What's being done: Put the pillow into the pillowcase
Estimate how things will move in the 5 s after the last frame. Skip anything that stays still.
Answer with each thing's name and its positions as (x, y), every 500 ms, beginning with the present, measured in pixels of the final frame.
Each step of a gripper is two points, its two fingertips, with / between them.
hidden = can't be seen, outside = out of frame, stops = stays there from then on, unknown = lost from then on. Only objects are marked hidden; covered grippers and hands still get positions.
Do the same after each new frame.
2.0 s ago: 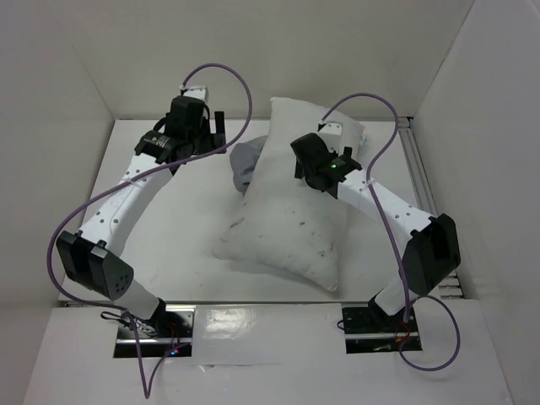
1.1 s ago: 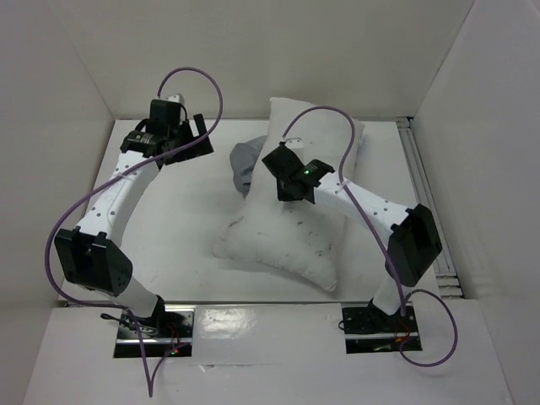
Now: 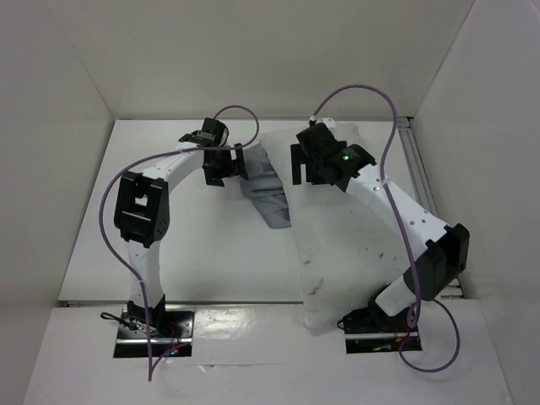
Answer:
white pillow: (339, 221) (339, 221) (336, 211) (333, 202) stops
grey pillowcase: (270, 181) (270, 181) (229, 172) (193, 165) (216, 172) (218, 173) (209, 169) (209, 169) (210, 144) (195, 139) (207, 179)
robot's left gripper: (225, 186)/(247, 179) (253, 187)/(253, 187) (204, 126)/(204, 126) (207, 109)/(207, 109) (222, 116)/(222, 116) (220, 121)/(220, 121) (204, 113)/(204, 113) (205, 117)/(205, 117) (152, 83)/(152, 83) (113, 78)/(113, 78) (155, 58)/(155, 58)
robot's right gripper: (301, 177)/(332, 175) (322, 187)/(322, 187) (351, 151)/(351, 151) (273, 158)/(301, 154) (248, 168)/(273, 163) (248, 160)/(248, 160) (242, 148)/(267, 146) (245, 164)/(245, 164) (297, 102)/(297, 102) (321, 79)/(321, 79) (297, 51)/(297, 51)

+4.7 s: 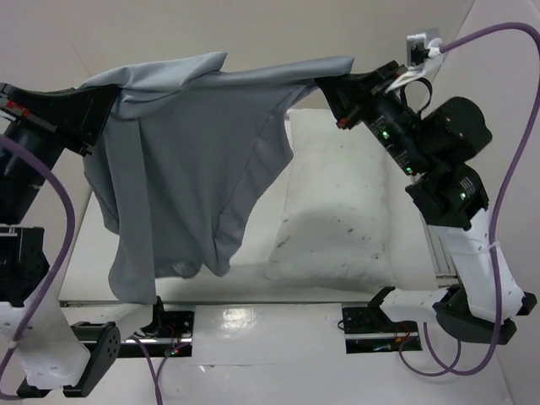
white pillow: (334, 202) (334, 202) (334, 202) (335, 201) (361, 195) (383, 191) stops
grey pillowcase: (187, 157) (223, 196) (221, 207) (216, 209) (224, 208) (233, 200) (238, 187) (241, 176) stops
robot's left gripper: (116, 78)/(116, 78) (165, 94)/(185, 82) (176, 153)/(183, 150) (158, 236)/(180, 219) (177, 246)/(184, 238) (186, 224)/(186, 224) (185, 209)/(185, 209) (192, 187)/(205, 180) (250, 194)/(263, 195) (270, 179)/(285, 179) (272, 186)/(283, 186)
robot's right gripper: (318, 71)/(318, 71) (279, 83)/(287, 83) (277, 139)/(300, 137) (236, 238)/(261, 226) (303, 222)/(331, 221) (276, 235)/(303, 229) (291, 235)/(291, 235) (280, 137)/(304, 137) (317, 145)/(339, 149) (345, 177)/(368, 184) (349, 177)/(371, 185)

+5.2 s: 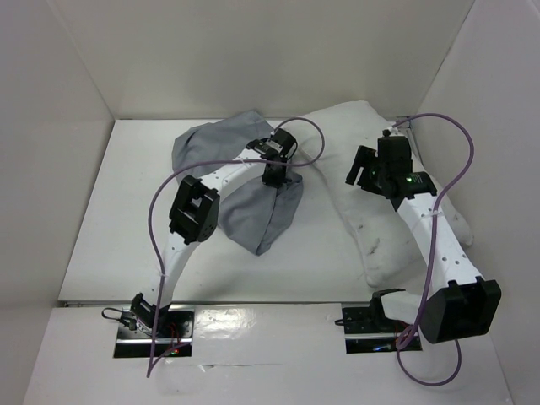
white pillow: (383, 191) (383, 191) (383, 191) (376, 188) (360, 184) (363, 240) (355, 251) (357, 251) (340, 246) (350, 232) (355, 226)
grey pillowcase: (241, 177) (241, 176) (240, 177) (239, 178) (236, 177) (232, 175) stops
robot's left gripper: (276, 187)/(277, 187) (272, 170)/(272, 170) (257, 162)/(257, 162) (248, 157)/(248, 157) (246, 155)/(246, 155) (231, 146)/(231, 146) (232, 158)/(232, 158) (231, 159)/(231, 159) (229, 170)/(229, 170) (226, 179)/(226, 179) (241, 190)/(241, 190)
robot's right gripper: (349, 177)/(371, 185) (347, 175)/(373, 182) (333, 153)/(361, 156) (354, 149)/(354, 149) (364, 164)/(364, 164) (338, 211)/(363, 212) (277, 205)/(303, 195) (278, 218)/(278, 218) (255, 213)/(255, 213) (278, 172)/(278, 172) (291, 162)/(291, 162)

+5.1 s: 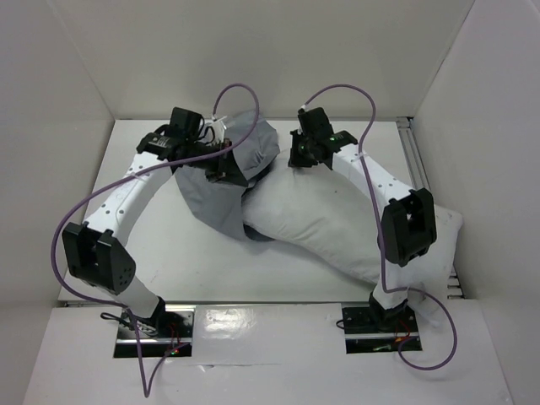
white pillow: (355, 226) (357, 230) (355, 237) (351, 241) (351, 241) (351, 242) (350, 242) (352, 241) (357, 240) (362, 239) (369, 237)
grey pillowcase: (229, 175) (229, 178) (228, 188) (225, 196) (224, 196) (224, 199) (224, 202) (226, 202) (231, 198) (237, 195) (242, 191)
robot's left gripper: (248, 184)/(248, 184) (258, 177)/(258, 177) (258, 179)/(258, 179) (233, 179)/(246, 173) (241, 185)/(257, 184) (247, 182)/(247, 182) (250, 169)/(250, 169) (261, 169)/(261, 169) (274, 177)/(274, 177) (301, 183)/(301, 183) (297, 182)/(310, 178)
robot's right gripper: (290, 164)/(290, 164) (284, 174)/(284, 174) (276, 198)/(276, 198) (273, 206)/(273, 206) (273, 206)/(273, 206) (273, 206)/(273, 206) (276, 213)/(276, 213) (273, 216)/(273, 216) (269, 209)/(269, 209) (293, 194)/(293, 194) (310, 187)/(310, 187)

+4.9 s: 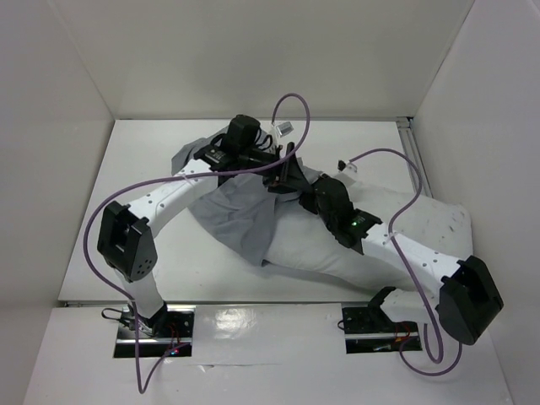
grey pillowcase: (241, 192) (245, 185) (242, 182) (242, 182) (237, 181) (231, 177) (229, 178) (225, 181) stops
robot's left gripper: (299, 194)/(311, 189) (275, 164)/(275, 164) (183, 160)/(201, 147) (174, 173)/(192, 163) (166, 163)/(166, 163) (147, 159)/(164, 145) (160, 169)/(160, 169) (138, 177)/(157, 161) (212, 178)/(236, 172) (246, 219)/(267, 219) (257, 217)/(257, 217)
robot's right gripper: (302, 189)/(302, 189) (313, 183)/(313, 183) (311, 182)/(311, 182) stops

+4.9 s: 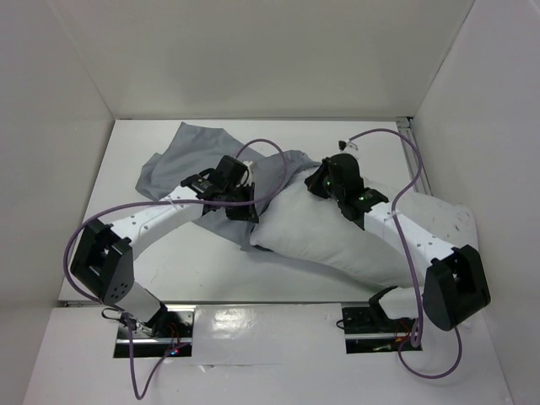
white pillow: (371, 235) (374, 226) (375, 221) (373, 222) (373, 229) (373, 231) (370, 233) (369, 235) stops
grey pillowcase: (222, 181) (227, 177) (232, 175) (235, 179) (234, 182) (234, 183) (233, 186) (233, 189) stops
robot's left gripper: (257, 220)/(257, 220) (263, 200)/(263, 200) (272, 185)/(272, 185) (273, 178)/(291, 182) (267, 162)/(284, 164) (283, 170)/(300, 169) (304, 152)/(304, 152) (314, 127)/(314, 127) (298, 154)/(316, 148) (256, 145)/(256, 145) (225, 240)/(244, 234)
robot's right gripper: (308, 180)/(308, 180) (317, 165)/(317, 165) (327, 150)/(327, 150) (321, 154)/(321, 154) (315, 178)/(315, 178) (313, 178)/(313, 178) (303, 178)/(303, 178) (297, 175)/(297, 175) (307, 179)/(309, 179) (300, 175)/(330, 176) (272, 229)/(297, 210)

